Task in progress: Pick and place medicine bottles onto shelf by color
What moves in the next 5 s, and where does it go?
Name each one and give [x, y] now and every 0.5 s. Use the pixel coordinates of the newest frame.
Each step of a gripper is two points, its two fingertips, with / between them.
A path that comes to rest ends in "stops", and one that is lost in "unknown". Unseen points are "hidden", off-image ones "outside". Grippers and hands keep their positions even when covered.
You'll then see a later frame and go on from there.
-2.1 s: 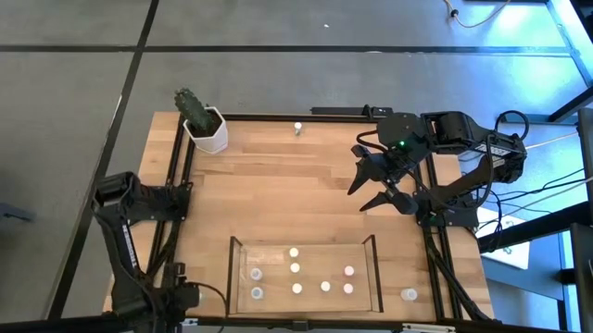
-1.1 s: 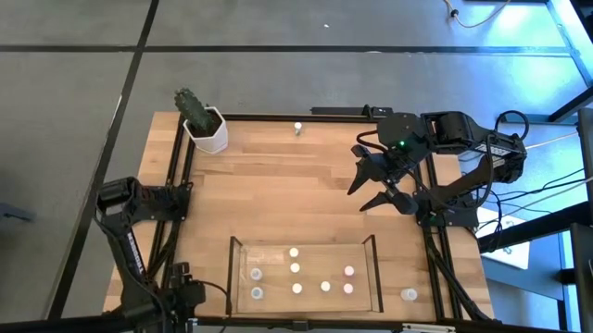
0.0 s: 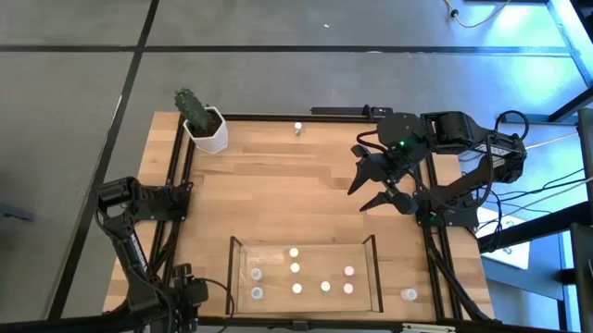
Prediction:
small white-capped medicine bottle: hidden hidden hidden hidden hidden [200, 271] [219, 230] [238, 209] hidden hidden hidden
robot's left gripper: [198, 289]/[200, 303] [199, 292]/[200, 304] [200, 296]/[201, 303] [200, 296]/[201, 303] [198, 295]/[200, 301] [201, 271]/[203, 277] [220, 226]/[222, 232] [256, 197]/[258, 203] [274, 184]/[277, 190] [284, 189]/[287, 194] [282, 189]/[285, 194]
robot's right gripper: [360, 211]/[348, 195] [360, 211]/[348, 195] [360, 211]/[348, 195] [360, 211]/[348, 195] [360, 211]/[348, 195] [360, 211]/[348, 195] [357, 207]/[346, 191] [351, 197]/[343, 180] [351, 197]/[343, 180] [349, 194]/[343, 177] [345, 183]/[341, 165]

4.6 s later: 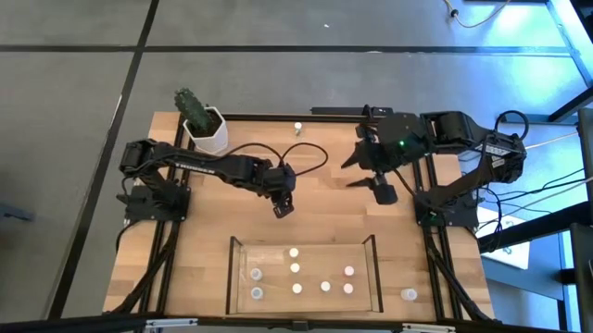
robot's left gripper: [285, 190]/[287, 195] [282, 190]/[285, 195] [281, 196]/[284, 201] [281, 200]/[284, 205] [280, 200]/[283, 205] [279, 199]/[284, 207] [279, 197]/[286, 210] [284, 185]/[291, 200] [274, 195]/[282, 211] [255, 219]/[265, 234] [244, 221]/[255, 236]

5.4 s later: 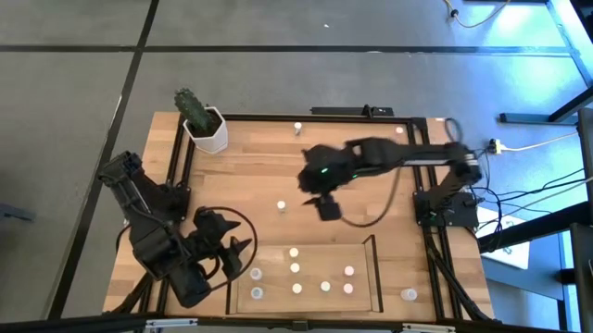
robot's right gripper: [304, 203]/[300, 188] [281, 216]/[278, 202] [281, 211]/[279, 198] [281, 211]/[278, 198] [279, 211]/[276, 198] [281, 212]/[278, 199] [282, 213]/[278, 200] [281, 211]/[279, 202] [281, 211]/[281, 205] [282, 223]/[281, 216] [298, 221]/[298, 214]

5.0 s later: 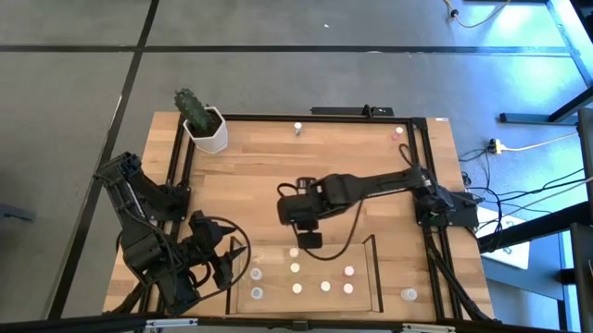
robot's left gripper: [236, 230]/[246, 247] [236, 229]/[246, 247] [236, 229]/[246, 247] [236, 229]/[246, 247] [236, 229]/[246, 247] [236, 229]/[246, 247] [236, 229]/[246, 247] [235, 235]/[242, 254] stops
robot's right gripper: [298, 221]/[298, 214] [323, 241]/[323, 232] [320, 266]/[320, 258] [321, 270]/[322, 262] [320, 270]/[320, 262] [321, 273]/[322, 265] [321, 271]/[321, 264] stops

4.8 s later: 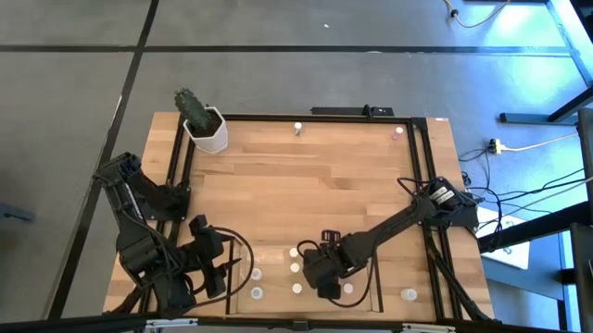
robot's left gripper: [234, 238]/[241, 258] [234, 238]/[241, 258] [234, 238]/[241, 258] [235, 238]/[241, 257] [237, 233]/[245, 251] [243, 225]/[250, 244] [252, 233]/[252, 253] [265, 262]/[258, 284] [273, 248]/[268, 269] stops
robot's right gripper: [321, 273]/[322, 259] [319, 273]/[320, 259] [319, 271]/[320, 256] [323, 243]/[327, 227] [354, 243]/[358, 226] [403, 282]/[404, 266] [406, 285]/[407, 269] [404, 288]/[405, 272] stops

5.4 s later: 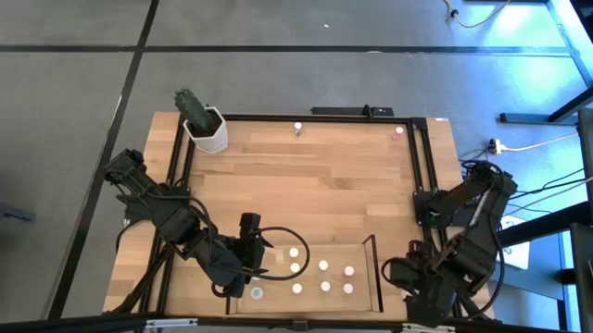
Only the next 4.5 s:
large white medicine bottle: [409, 294] [409, 294] [409, 294] [409, 294] [409, 294] [409, 294] [409, 294] [409, 289] [410, 275] [411, 249]
robot's right gripper: [404, 301]/[404, 276] [418, 303]/[422, 281] [413, 304]/[417, 283] [409, 304]/[412, 284] [407, 300]/[410, 281] [406, 300]/[409, 281] [404, 295]/[405, 285] [402, 294]/[404, 284] [410, 283]/[414, 275] [408, 256]/[414, 248]

